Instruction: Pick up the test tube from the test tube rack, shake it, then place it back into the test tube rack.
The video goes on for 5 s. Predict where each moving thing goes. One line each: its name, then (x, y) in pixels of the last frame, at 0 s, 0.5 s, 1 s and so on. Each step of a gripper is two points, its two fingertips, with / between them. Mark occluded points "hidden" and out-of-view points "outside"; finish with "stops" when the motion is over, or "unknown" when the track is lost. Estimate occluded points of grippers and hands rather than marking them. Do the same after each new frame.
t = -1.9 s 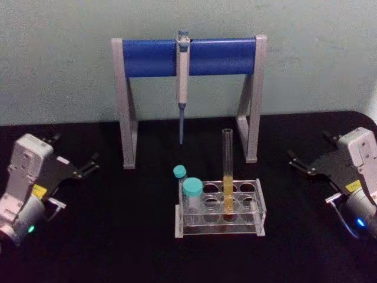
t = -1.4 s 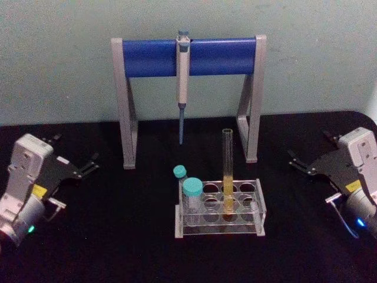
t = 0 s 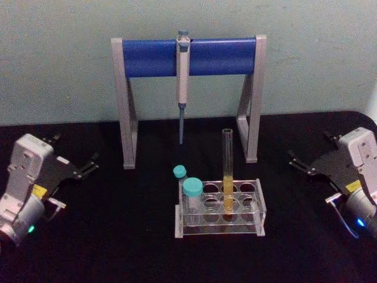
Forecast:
robot's right gripper: (292, 151)/(326, 133) (290, 151)/(323, 132) (262, 154)/(292, 133) (234, 171)/(258, 149) (219, 167)/(242, 147) (211, 164)/(233, 146) (207, 164)/(228, 145) (208, 162)/(227, 146) (214, 157)/(223, 150) (217, 156)/(222, 152) (219, 152)/(224, 148)

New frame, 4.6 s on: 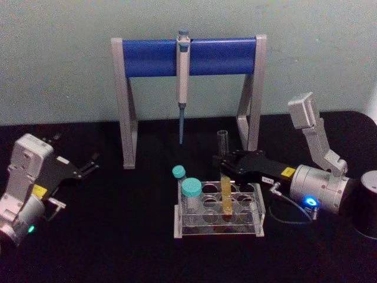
glass test tube with yellow liquid: (225, 174) (227, 168) (233, 145) (227, 124) (233, 123) (250, 140) (235, 134) (224, 129) (233, 130) (240, 146) (228, 148)
robot's right gripper: (217, 156)/(222, 152) (219, 151)/(225, 146) (227, 128)/(233, 122) (222, 108)/(228, 102) (228, 107)/(234, 102) (244, 124)/(251, 119) (217, 128)/(222, 122) (219, 112)/(225, 107) (231, 110)/(237, 105) (245, 125)/(252, 120) (220, 134)/(225, 128)

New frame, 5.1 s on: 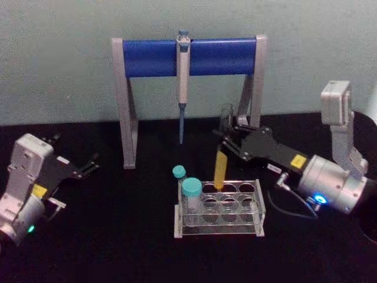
glass test tube with yellow liquid: (223, 147) (224, 130) (237, 126) (233, 128) (228, 130) (223, 131) (230, 128) (237, 124) (237, 124) (236, 137) (235, 145)
robot's right gripper: (217, 130)/(222, 124) (218, 114)/(225, 108) (232, 110)/(238, 105) (244, 117)/(250, 112) (227, 135)/(233, 130) (218, 115)/(224, 110) (231, 107)/(238, 103) (232, 107)/(239, 103) (232, 108)/(238, 104) (229, 120)/(235, 115) (229, 132)/(235, 127)

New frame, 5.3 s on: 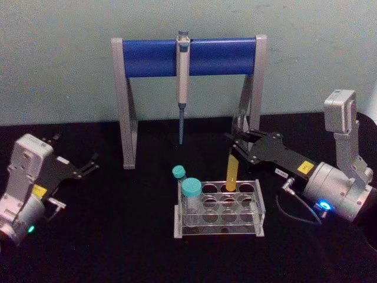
glass test tube with yellow liquid: (235, 150) (233, 154) (232, 162) (231, 170) (230, 176) (228, 175) stops
robot's right gripper: (229, 134)/(235, 128) (227, 138)/(233, 133) (225, 149)/(231, 143) (225, 155)/(231, 150) (224, 160)/(230, 156) (224, 161)/(229, 156) (221, 163)/(231, 155) (215, 167)/(236, 150) (214, 169)/(238, 148) (244, 170)/(271, 150) (277, 176)/(311, 163)

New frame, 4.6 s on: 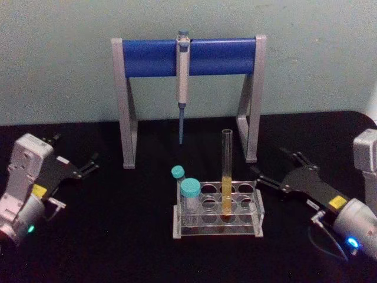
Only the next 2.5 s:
robot's right gripper: (254, 168)/(283, 150) (279, 181)/(313, 169) (271, 190)/(303, 178) stops

